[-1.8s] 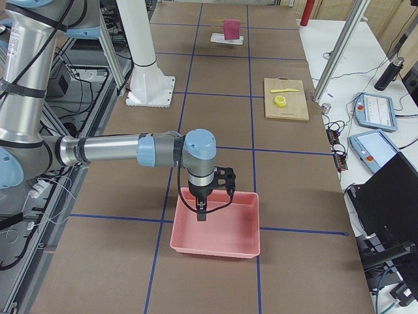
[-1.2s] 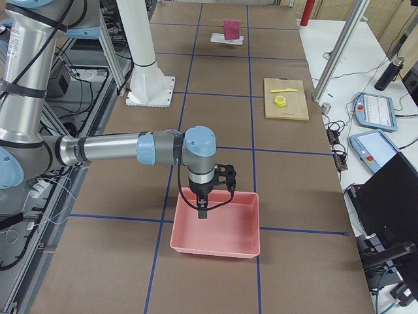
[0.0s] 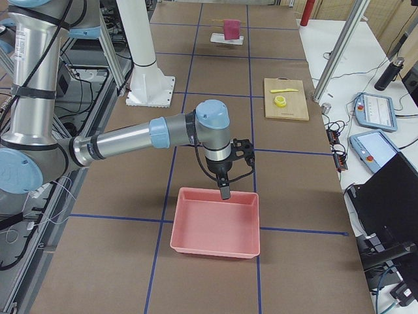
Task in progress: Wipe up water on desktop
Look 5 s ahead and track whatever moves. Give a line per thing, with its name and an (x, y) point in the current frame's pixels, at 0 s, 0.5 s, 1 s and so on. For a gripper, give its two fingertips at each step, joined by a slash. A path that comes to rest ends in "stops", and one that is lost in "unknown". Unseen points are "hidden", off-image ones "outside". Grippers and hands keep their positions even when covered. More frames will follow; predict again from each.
pink cloth: (231, 29) (231, 29) (231, 29) (231, 29) (231, 29) (233, 28) (237, 24) (242, 20) (247, 17) (253, 15) (255, 27)
robot's left gripper: outside outside (236, 10)/(234, 13) (231, 17)/(229, 20) (230, 21)/(228, 22) (229, 22)/(229, 22) (229, 21)/(229, 21) (235, 14)/(235, 14) (247, 6)/(247, 6) (251, 5)/(251, 5) (253, 20)/(253, 20)
robot's right gripper: (221, 177)/(226, 198) (221, 177)/(226, 198) (220, 178)/(224, 199) (220, 179)/(224, 200) (220, 179)/(224, 200) (220, 179)/(224, 200) (220, 179)/(224, 200) (221, 177)/(225, 198) (223, 173)/(228, 194) (224, 166)/(230, 186) (234, 145)/(238, 163)

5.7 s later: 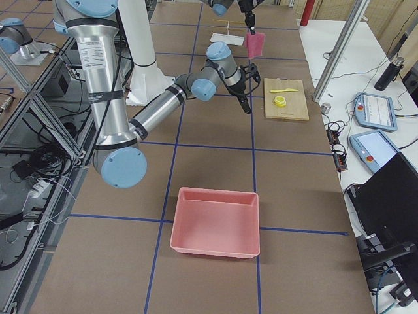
pink cloth: (255, 45) (248, 53) (239, 57) (232, 59) (230, 61) (228, 62) (228, 63) (227, 63) (228, 67) (230, 72) (235, 81)
robot's left gripper: (253, 35)/(254, 35) (250, 43)/(250, 43) (238, 48)/(238, 48) (230, 50)/(230, 50) (227, 53)/(228, 53) (226, 53)/(227, 53) (226, 53)/(226, 53) (226, 53)/(226, 53) (227, 52)/(228, 50) (234, 48)/(235, 47) (247, 37)/(245, 41)
robot's right gripper: (244, 101)/(249, 114) (229, 78)/(238, 87) (223, 79)/(232, 84) (221, 77)/(230, 81) (217, 75)/(226, 78) (217, 75)/(226, 78) (223, 77)/(226, 78) (226, 77)/(226, 77) (227, 73)/(227, 73) (232, 71)/(233, 71) (239, 75)/(239, 75)

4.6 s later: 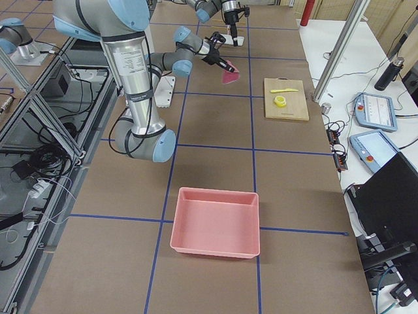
pink cloth: (231, 73) (235, 83) (240, 93) (243, 106) (246, 120) (246, 134) (244, 149) (244, 154) (244, 142) (242, 140) (236, 152)
robot's left gripper: (236, 48)/(236, 47) (248, 35)/(246, 40) (254, 14)/(249, 21) outside outside stops
robot's right gripper: (233, 71)/(233, 71) (240, 76)/(240, 76) (245, 89)/(245, 89) (248, 97)/(248, 98) (250, 114)/(250, 114) (237, 150)/(237, 151) (245, 165)/(245, 165) (250, 140)/(250, 140) (243, 126)/(243, 126) (228, 154)/(228, 154) (221, 179)/(221, 179)

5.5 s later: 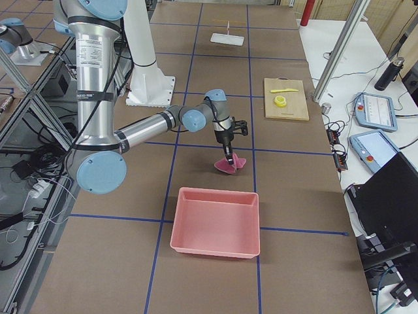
pink cloth: (231, 164) (232, 149) (232, 135) (219, 152) (212, 165) (219, 152) (234, 127) (238, 134) (237, 158) (225, 180) (208, 203)
robot's right gripper: (231, 163)/(231, 164) (231, 132)/(231, 132) (222, 133)/(222, 133) (206, 159)/(206, 159) (200, 175)/(200, 176) (213, 149)/(213, 149) (227, 118)/(227, 119) (246, 115)/(246, 115) (239, 148)/(239, 148) (203, 193)/(203, 193) (186, 210)/(186, 210)

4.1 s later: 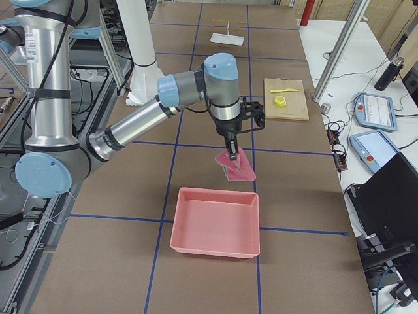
pink cloth: (236, 165) (220, 187) (203, 209) (196, 219) (197, 221) (197, 228) stops
robot's right gripper: (231, 161)/(231, 162) (194, 200)/(194, 201) (187, 212)/(187, 213) (188, 214)/(188, 215) (195, 206)/(196, 212) (194, 199)/(198, 220) (194, 203)/(198, 227) (196, 198)/(201, 221) (200, 194)/(203, 217) (202, 189)/(201, 212) (202, 190)/(200, 213)

